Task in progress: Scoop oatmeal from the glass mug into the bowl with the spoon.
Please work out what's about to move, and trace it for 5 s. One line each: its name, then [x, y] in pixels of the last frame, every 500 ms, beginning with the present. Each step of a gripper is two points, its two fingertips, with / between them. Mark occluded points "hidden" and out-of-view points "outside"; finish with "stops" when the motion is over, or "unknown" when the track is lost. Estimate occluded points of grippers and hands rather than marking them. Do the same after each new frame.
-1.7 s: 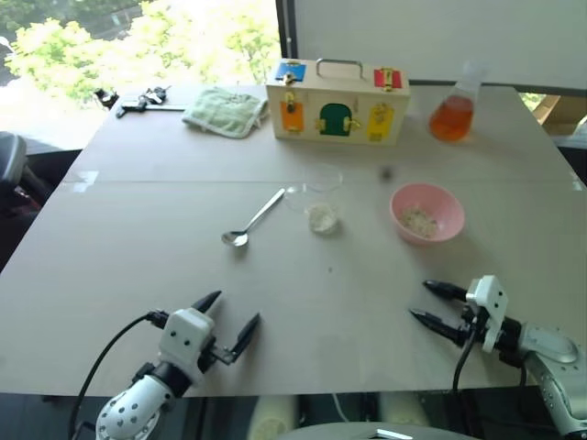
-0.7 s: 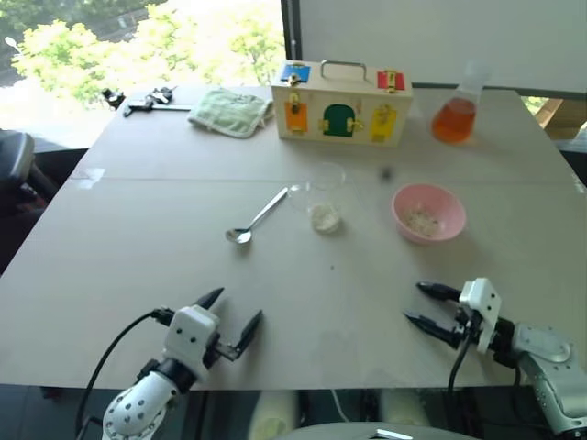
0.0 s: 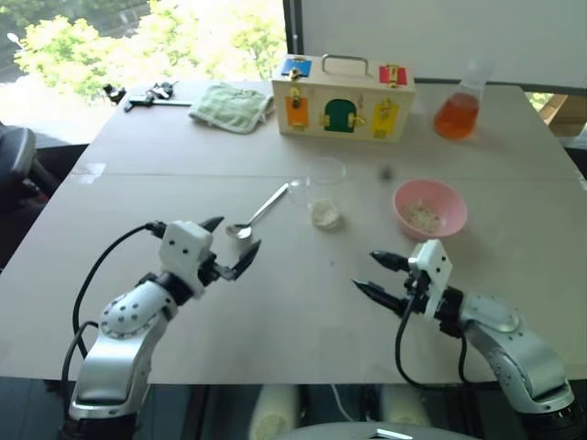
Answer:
metal spoon: [255, 216] [258, 215] [262, 213] [255, 237] [272, 259] [298, 260] [306, 260] [307, 263] [307, 266] [307, 268] [309, 272]
left gripper: [224, 217]/[261, 240] [241, 215]/[263, 229] [259, 212]/[265, 218] [255, 235]/[258, 239] [273, 256]/[276, 259] [299, 257]/[303, 260] [308, 257]/[311, 261] [307, 261]/[311, 265] [308, 264]/[312, 267] [309, 265]/[312, 269] [294, 251]/[313, 271]
right gripper: [370, 254]/[352, 280] [363, 246]/[344, 273] [356, 239]/[335, 266] [347, 239]/[327, 265] [336, 238]/[318, 254] [327, 227]/[315, 230] [324, 218]/[318, 220] [325, 217]/[321, 219] [328, 221]/[323, 224] [331, 225]/[327, 228] [336, 228]/[332, 231]

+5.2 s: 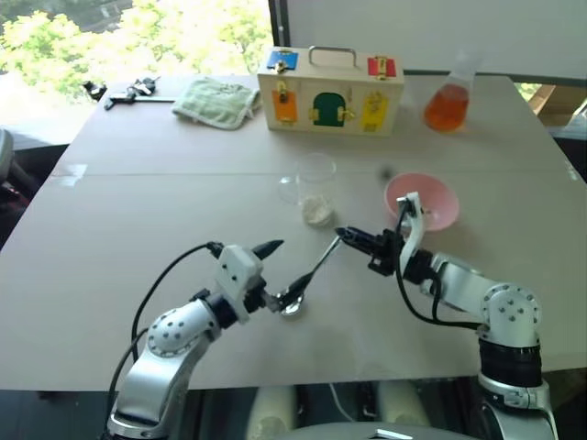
metal spoon: [310, 275] [349, 236] [388, 197] [409, 129] [373, 125] [339, 154] [321, 189] [323, 190] [330, 182] [336, 172] [345, 167]
left gripper: [283, 241]/[314, 272] [276, 209]/[306, 236] [268, 178]/[298, 199] [283, 171]/[301, 186] [295, 166]/[301, 170] [300, 166]/[304, 168] [302, 167]/[306, 170] stops
right gripper: [338, 228]/[335, 231] [381, 187]/[378, 191] [424, 147]/[421, 150] [453, 69]/[451, 75] [406, 57]/[404, 61] [348, 97]/[344, 103] [315, 155]/[311, 161] [332, 142]/[329, 146] [346, 127]/[343, 130] [356, 115]/[353, 119] [372, 114]/[369, 117]

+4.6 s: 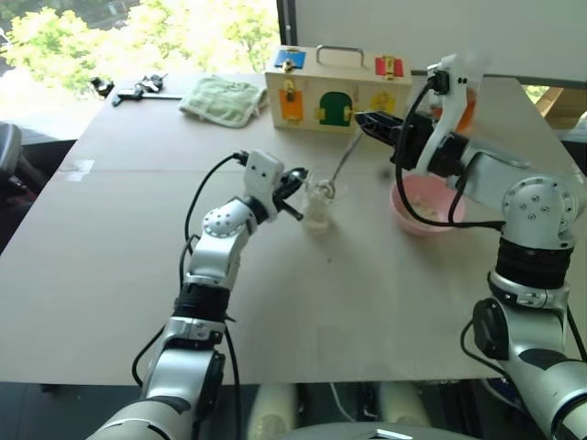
metal spoon: [338, 170] [347, 167] [357, 164] [367, 160] [368, 165] [363, 167] [365, 164] [372, 156] [378, 148] [412, 156] [443, 182]
right gripper: [358, 113]/[355, 116] [376, 114]/[373, 118] [394, 115]/[391, 119] [414, 115]/[411, 120] [417, 129]/[415, 135] [414, 137]/[411, 142] [417, 136]/[415, 141] [426, 131]/[424, 137] [436, 124]/[433, 131] [467, 130]/[465, 137] [493, 151]/[491, 157]

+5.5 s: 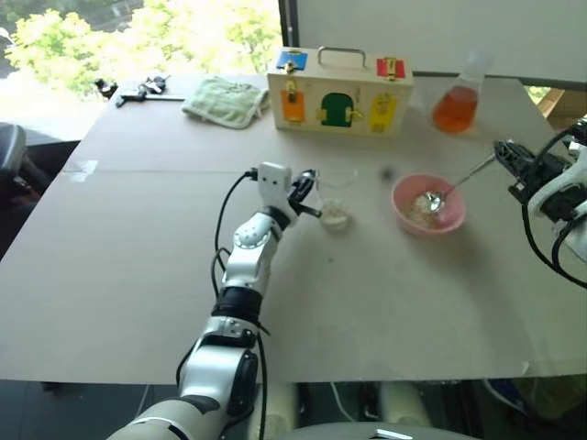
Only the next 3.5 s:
metal spoon: [457, 185] [449, 181] [432, 117] [387, 137] [359, 153] [350, 167] [340, 184] [337, 191]
left gripper: [311, 170]/[316, 172] [311, 170]/[316, 172] [311, 170]/[316, 173] [309, 171]/[313, 174] [306, 172]/[311, 175] [297, 174]/[311, 179] [286, 177]/[310, 185] [276, 181]/[305, 190]
right gripper: [496, 142]/[494, 148] [466, 136]/[462, 140] [497, 79]/[494, 86] [437, 91]/[435, 97] [397, 101]/[394, 106] [401, 125]/[398, 129] [407, 154]/[403, 156] [413, 181]/[408, 184]

